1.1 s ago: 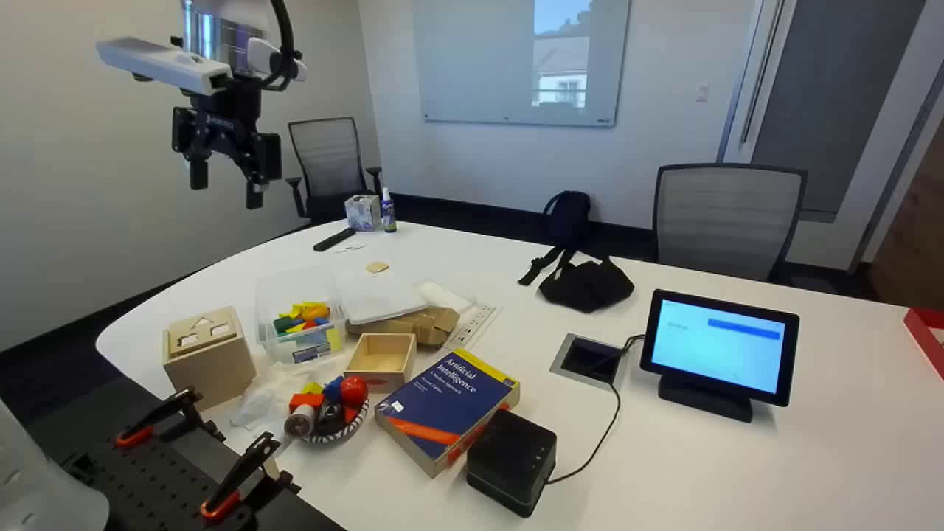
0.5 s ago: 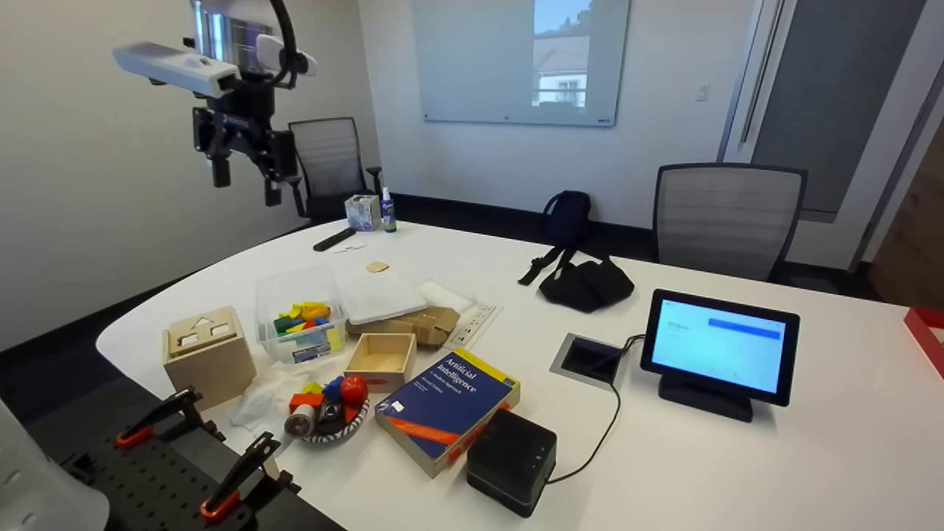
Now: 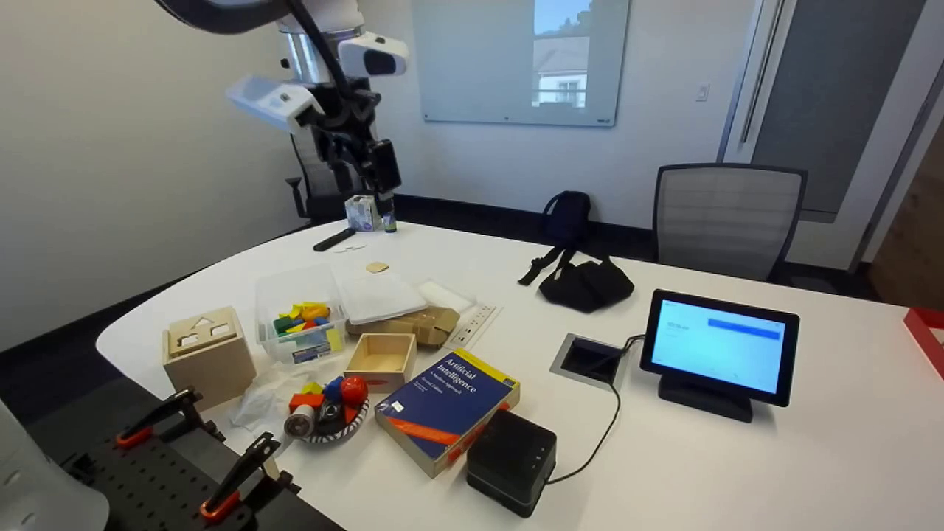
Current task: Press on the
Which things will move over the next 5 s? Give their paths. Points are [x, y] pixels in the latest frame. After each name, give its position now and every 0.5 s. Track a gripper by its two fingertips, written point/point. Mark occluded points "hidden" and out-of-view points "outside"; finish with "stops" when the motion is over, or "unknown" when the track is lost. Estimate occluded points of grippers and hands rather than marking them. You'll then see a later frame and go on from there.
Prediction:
gripper: [388, 211]/[351, 192] [487, 261]/[464, 237] [517, 313]/[512, 305] [528, 364]/[528, 363] [525, 410]/[525, 410] [529, 452]/[529, 451] [534, 467]/[534, 466] [537, 467]/[537, 467] [535, 457]/[535, 457] [536, 465]/[536, 465] [537, 466]/[537, 466]

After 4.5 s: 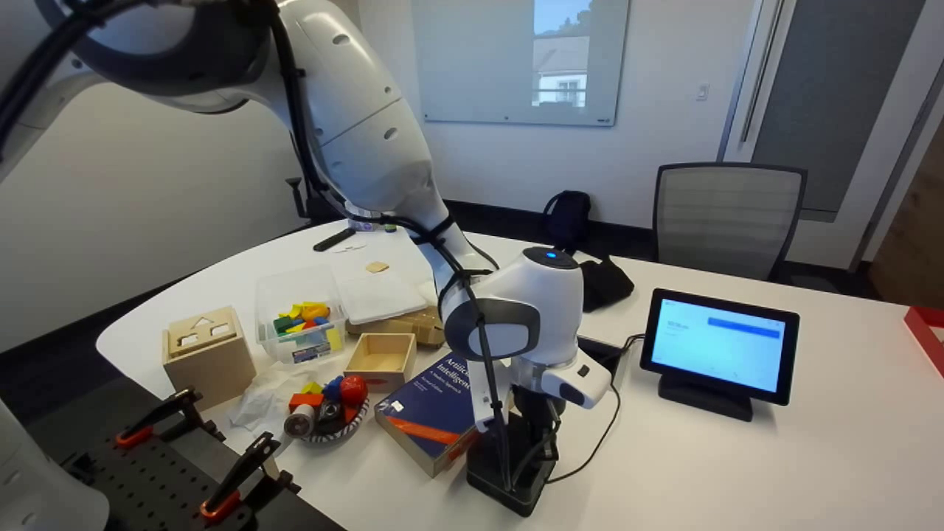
gripper: [536, 466]/[536, 465] [537, 466]/[537, 465] [537, 466]/[537, 465] [537, 465]/[537, 465] [537, 466]/[537, 465] [537, 465]/[537, 465] [556, 431]/[556, 430] [532, 368]/[532, 368] [450, 342]/[447, 337] [391, 331]/[371, 316] [350, 319]/[322, 302]

